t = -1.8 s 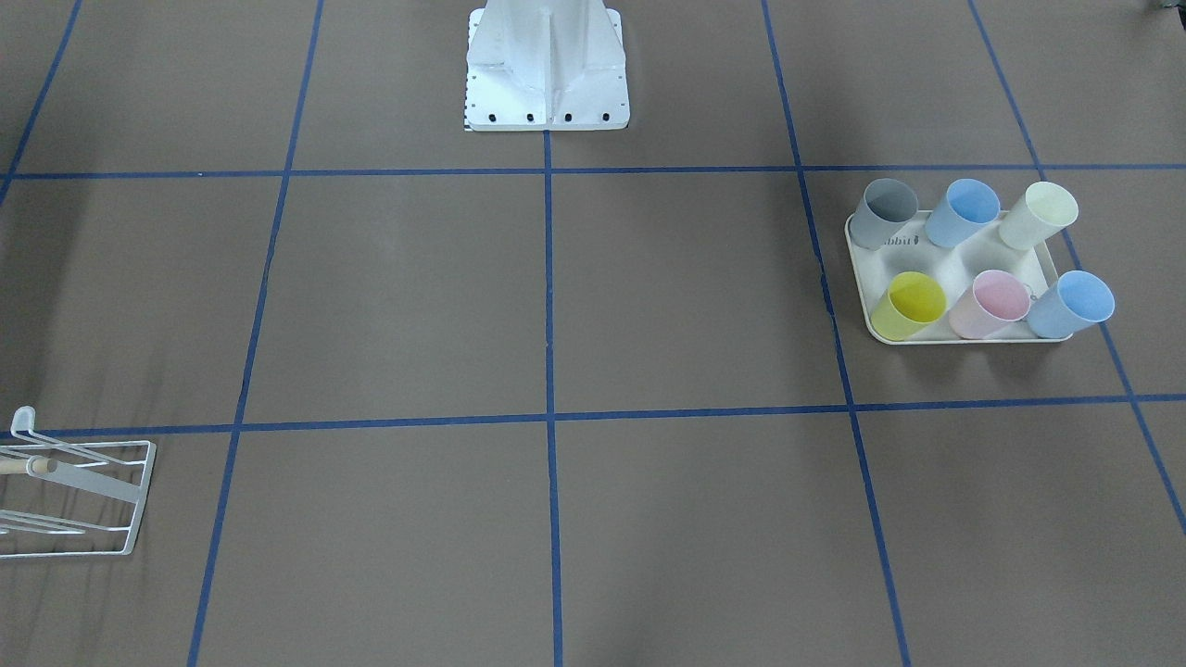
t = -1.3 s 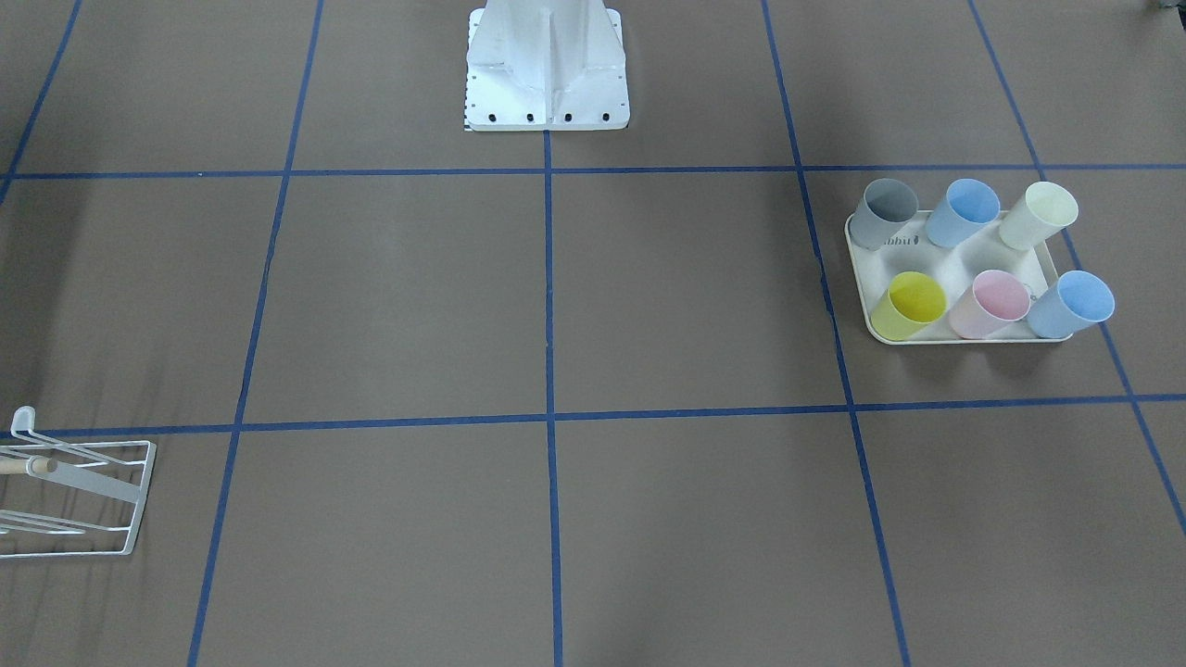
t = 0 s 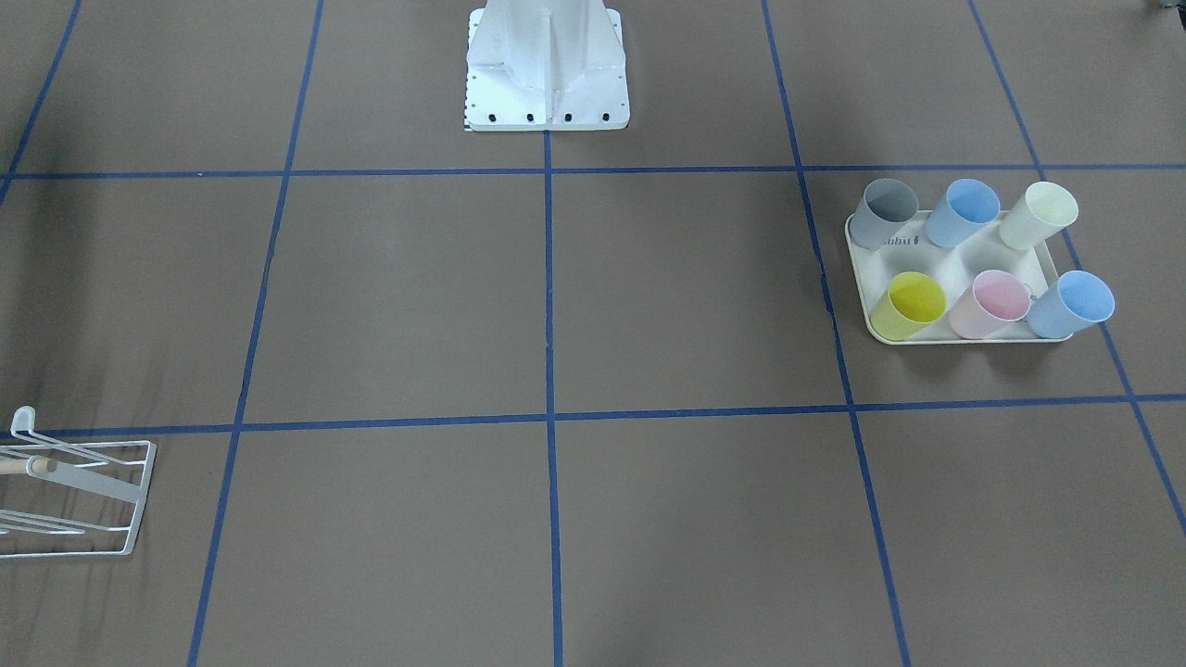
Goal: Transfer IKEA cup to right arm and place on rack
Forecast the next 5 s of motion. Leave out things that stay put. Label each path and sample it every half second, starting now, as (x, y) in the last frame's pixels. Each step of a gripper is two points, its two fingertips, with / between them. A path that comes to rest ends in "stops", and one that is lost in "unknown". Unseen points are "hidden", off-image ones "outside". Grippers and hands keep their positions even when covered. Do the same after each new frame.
robot's left gripper: outside outside outside outside outside/(1156, 266) outside/(1127, 278) (1174, 310)/(1102, 288) (1146, 313)/(1087, 294) (1112, 311)/(1088, 303) (1097, 309)/(1095, 308) (1117, 312)/(1116, 311)
robot's right gripper: outside outside outside (184, 213)/(109, 254) (282, 207)/(211, 246) (323, 203)/(249, 239) (327, 201)/(252, 237) (326, 201)/(252, 237) (324, 204)/(249, 240) (325, 204)/(250, 240) (334, 205)/(258, 242)

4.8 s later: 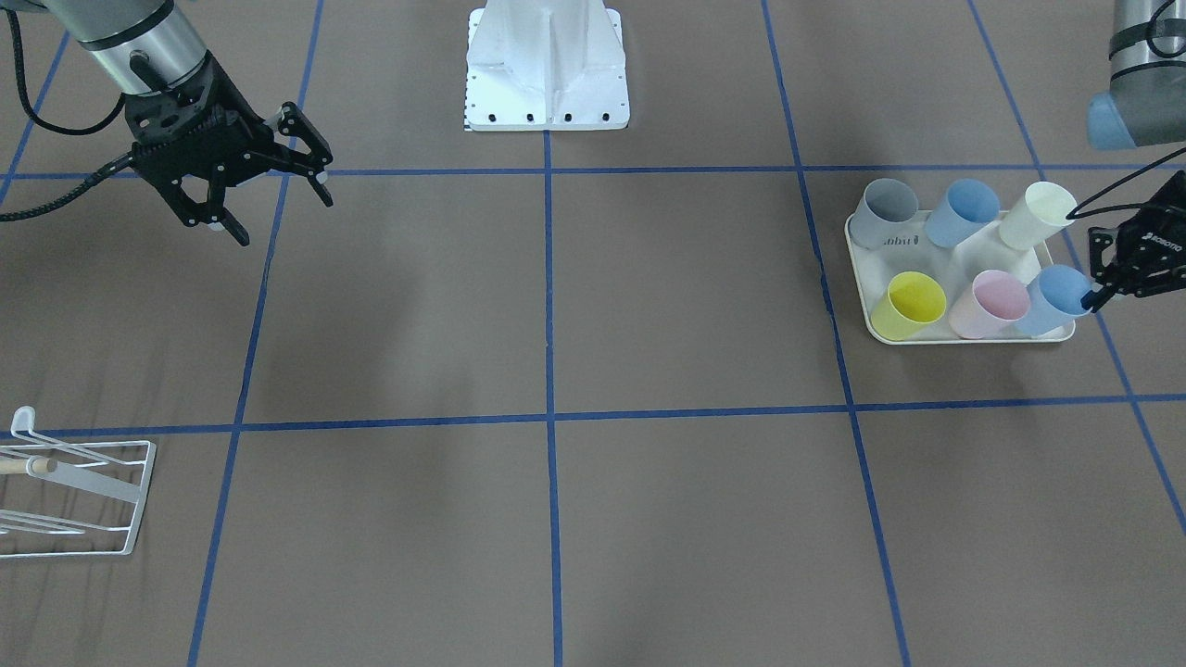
light blue cup: (1053, 300) (1086, 285) (1120, 269) (1019, 216) (869, 149) (719, 83) (678, 88) (650, 101) (622, 113) stops
robot's left gripper: (1088, 308)/(1087, 308) outside/(1184, 315) outside (1077, 175)/(1076, 174) (911, 105)/(910, 104) (757, 99)/(756, 98) (676, 125)/(676, 124) (665, 135)/(664, 134) (663, 135)/(663, 134) (657, 133)/(656, 132) (651, 130)/(650, 129)
robot's right gripper: (328, 203)/(252, 240) (366, 199)/(291, 241) (462, 182)/(390, 227) (549, 133)/(493, 183) (599, 123)/(561, 178) (608, 132)/(578, 188) (617, 119)/(588, 175) (624, 110)/(597, 167) stops

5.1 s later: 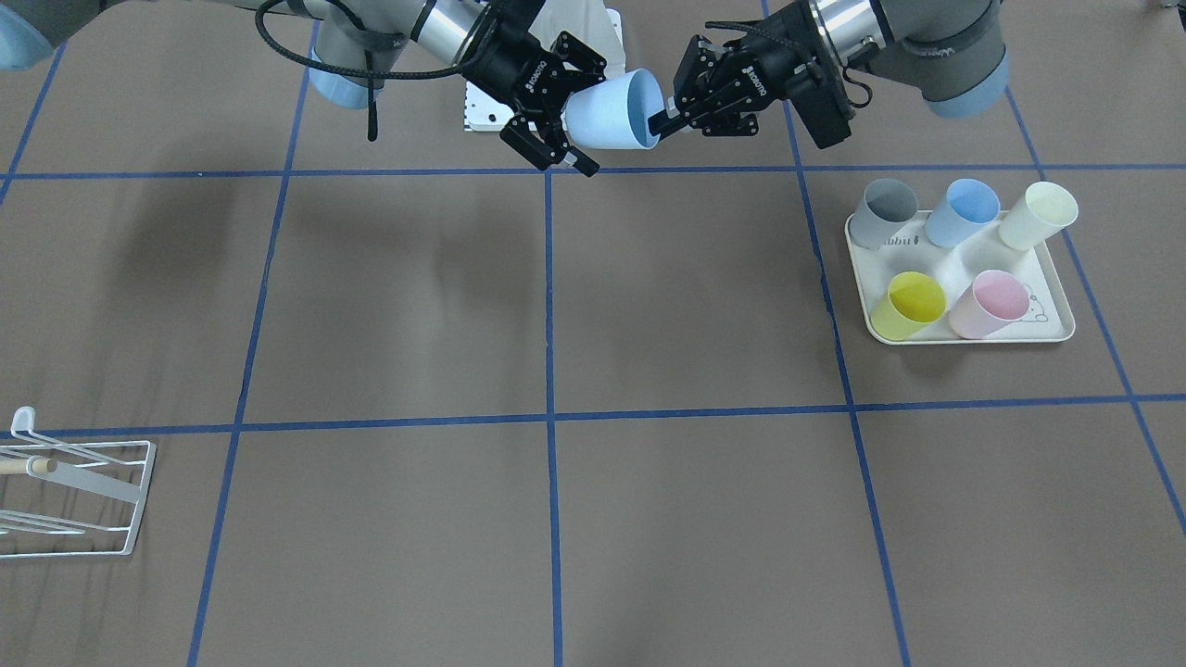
light blue cup: (613, 111) (619, 116) (625, 121) (622, 132) (615, 145) (572, 193) (448, 283) (244, 377) hidden hidden hidden
robot's left gripper: (652, 130)/(651, 129) (661, 135)/(660, 134) (664, 136)/(663, 136) (664, 135)/(662, 132) (704, 153)/(674, 117) (850, 211)/(802, 166) (1013, 229)/(952, 190) (1169, 220)/(1090, 187) outside/(1107, 179) stops
robot's right gripper: (624, 112)/(597, 168) (625, 114)/(599, 167) (625, 116)/(602, 164) (626, 119)/(605, 162) (617, 131)/(597, 172) (584, 181)/(561, 222) (470, 260)/(436, 306) (278, 353)/(225, 403) (9, 417)/outside outside outside

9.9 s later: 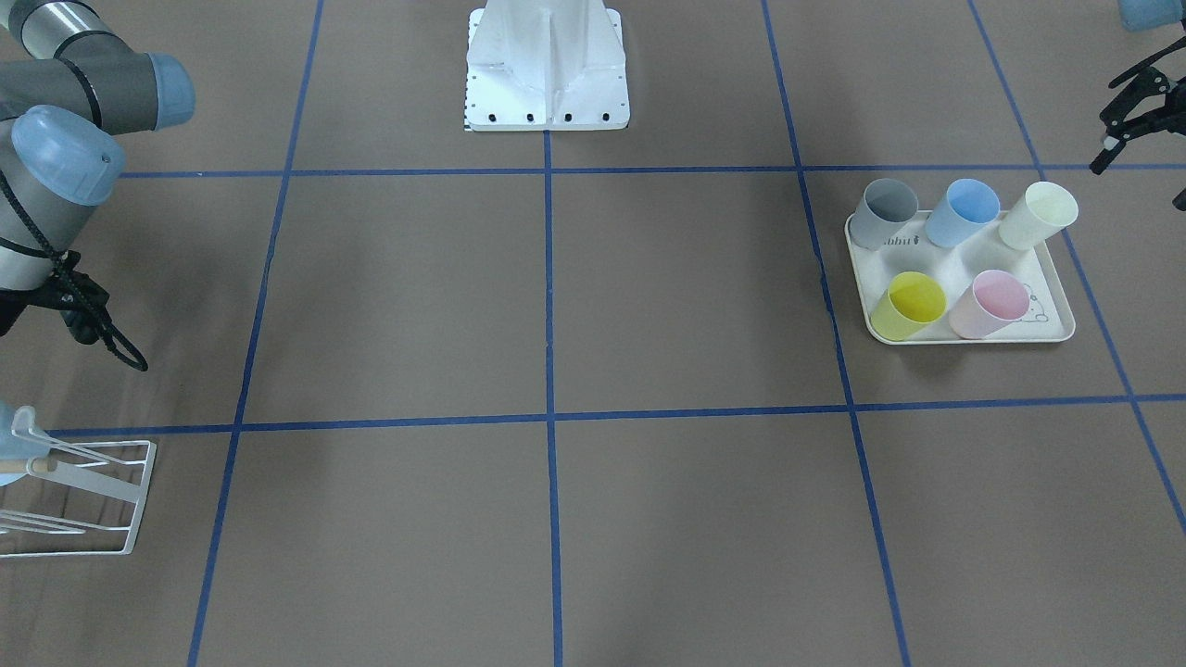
cream white cup: (1038, 215) (1038, 215) (1038, 215) (1038, 215) (1038, 215) (1038, 215) (1036, 215) (1036, 214) (1044, 208) (1061, 200) (1095, 175)
robot's left gripper: (1175, 206)/(1097, 173) outside/(1124, 183) outside/(1154, 188) outside/(1133, 177) (1153, 202)/(1088, 180) (1117, 213)/(1063, 192) (1094, 233)/(1051, 215) (1079, 229)/(1058, 220) (1066, 219)/(1065, 218) (1099, 209)/(1098, 209) (1149, 174)/(1148, 174)
robot's right gripper: outside outside (137, 293)/(91, 344) (237, 248)/(182, 296) (251, 243)/(197, 292) (251, 244)/(197, 292) (250, 245)/(196, 294) (249, 246)/(195, 294) (250, 246)/(196, 295) (277, 244)/(225, 293) (382, 235)/(339, 285)

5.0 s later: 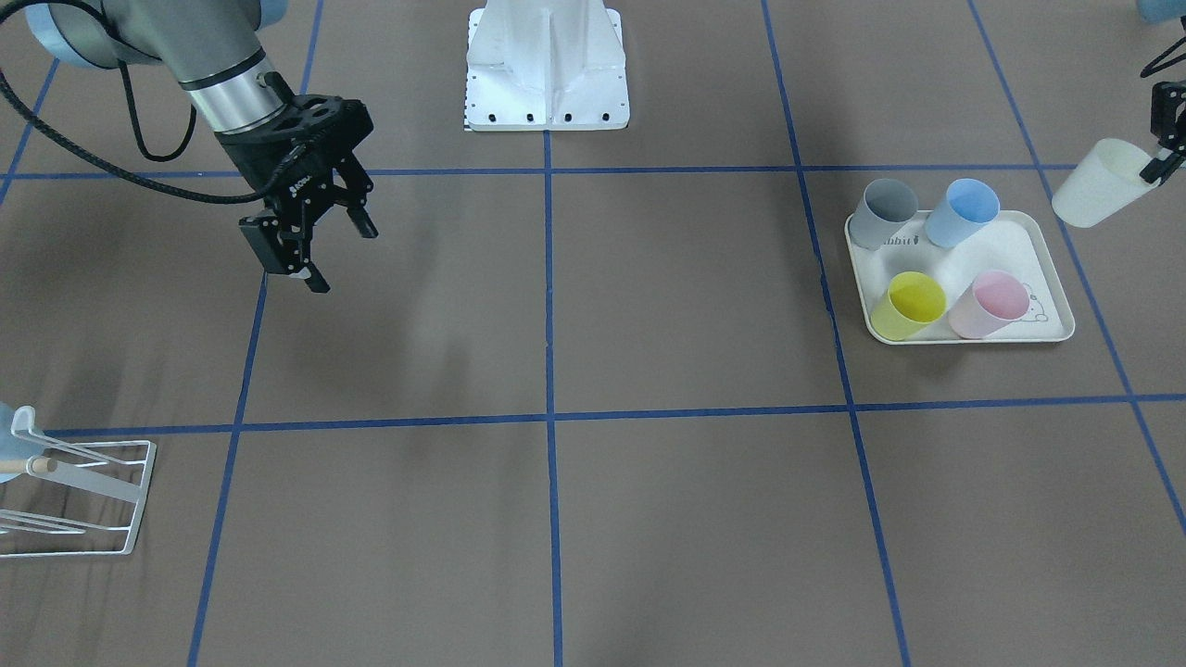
cream white cup: (1103, 182) (1018, 106) (902, 55) (734, 62) (654, 88) (588, 109) (582, 105) stops
robot's left gripper: (1149, 180)/(1148, 180) (1102, 106)/(1101, 106) (956, 59)/(955, 58) (761, 72)/(760, 71) (663, 94)/(662, 93) (628, 124)/(627, 124) (624, 127)/(623, 126) (617, 118)/(617, 117) stops
robot's right gripper: (372, 238)/(327, 288) (470, 189)/(440, 241) (539, 151)/(517, 206) (566, 132)/(545, 188) (575, 114)/(556, 171) (578, 106)/(560, 163) stops

